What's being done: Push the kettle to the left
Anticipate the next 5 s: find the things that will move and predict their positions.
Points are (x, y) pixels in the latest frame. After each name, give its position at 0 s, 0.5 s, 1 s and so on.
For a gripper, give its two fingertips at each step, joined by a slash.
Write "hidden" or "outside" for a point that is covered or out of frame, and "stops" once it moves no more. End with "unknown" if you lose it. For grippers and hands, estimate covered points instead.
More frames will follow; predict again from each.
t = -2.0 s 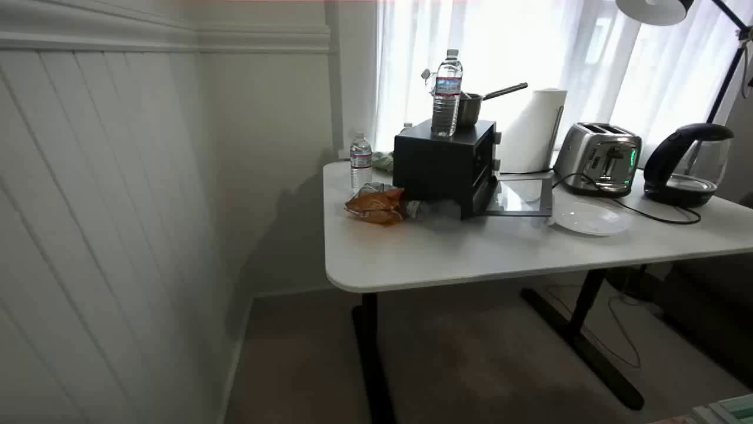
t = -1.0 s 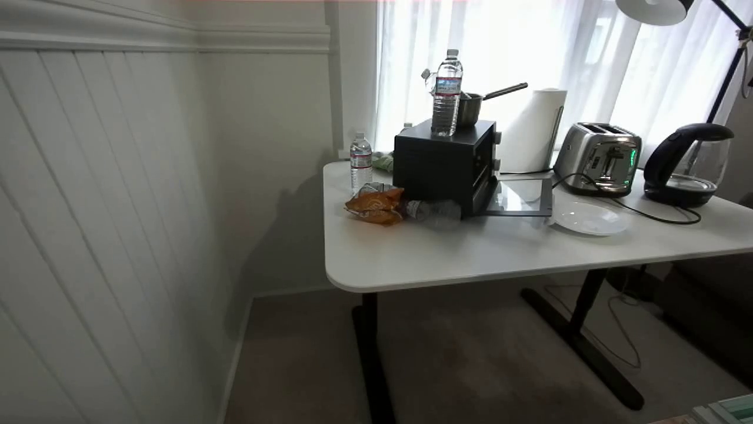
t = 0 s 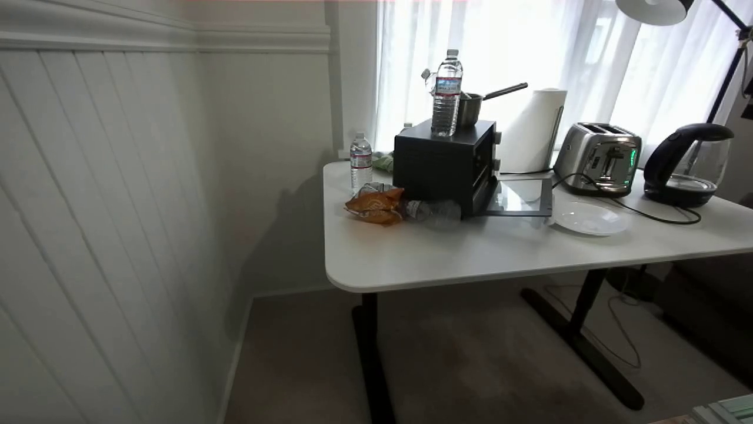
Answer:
gripper: outside/(751, 117) outside/(741, 144) (736, 158)/(731, 162) (720, 173)/(719, 174) (718, 172)/(717, 173) (701, 178)/(700, 178) (678, 188)/(678, 188) (662, 193)/(662, 194) (655, 192)/(654, 193) stops

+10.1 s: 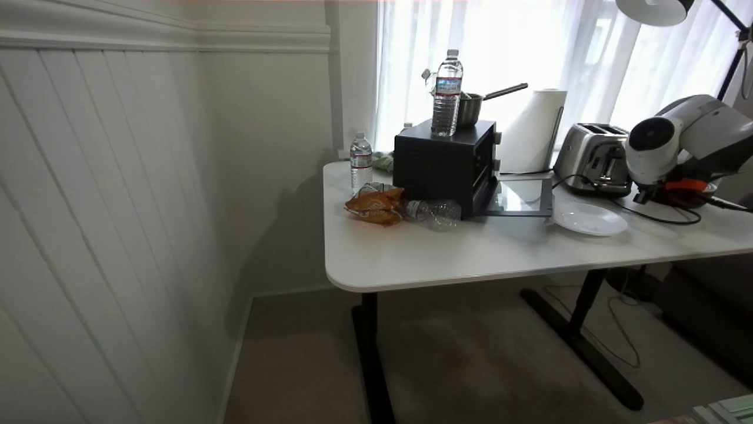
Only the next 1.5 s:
gripper: (650, 193)/(650, 193) (667, 193)/(667, 193) (671, 195)/(668, 197) (675, 136)/(652, 142)

